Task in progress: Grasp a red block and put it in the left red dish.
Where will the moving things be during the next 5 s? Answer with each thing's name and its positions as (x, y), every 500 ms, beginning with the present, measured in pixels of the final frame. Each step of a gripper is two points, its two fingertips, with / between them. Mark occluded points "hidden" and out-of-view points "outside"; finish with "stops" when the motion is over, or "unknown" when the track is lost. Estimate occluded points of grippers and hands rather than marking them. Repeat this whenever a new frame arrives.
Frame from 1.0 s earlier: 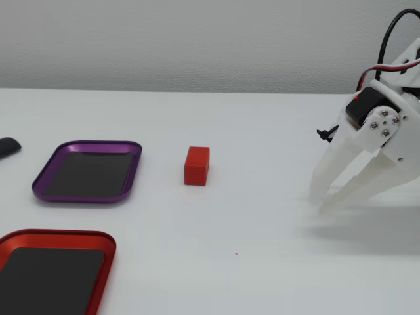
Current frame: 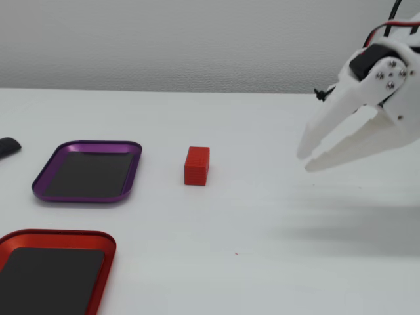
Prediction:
red block: (197, 166) (197, 166) (197, 166) (197, 166) (197, 166) (198, 166) (201, 165) (190, 156) (175, 144) (159, 132) (111, 183)
white robot gripper: (301, 157)/(307, 169) (240, 151)/(271, 168) (180, 144)/(235, 167) (167, 149)/(230, 166) (169, 151)/(231, 167) (165, 159)/(224, 171) (183, 166)/(218, 170) (174, 155)/(209, 162) (158, 139)/(200, 154) (142, 124)/(190, 145) (90, 177)/(138, 196)

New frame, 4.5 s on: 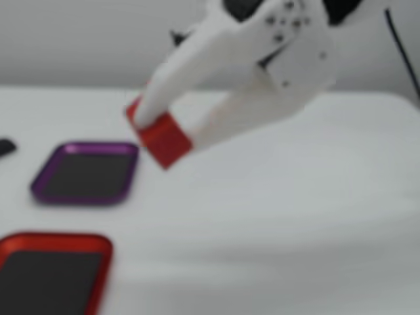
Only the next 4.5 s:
red block: (159, 132) (111, 183) (62, 234) (24, 273) (2, 295) stops
white robot gripper: (142, 124)/(190, 145) (90, 177)/(138, 196) (38, 230)/(86, 247) (11, 254)/(62, 269) (23, 233)/(80, 251) (152, 35)/(226, 88) (286, 62)/(329, 109) (273, 120)/(310, 163) (295, 194)/(331, 217) (325, 211)/(333, 220)

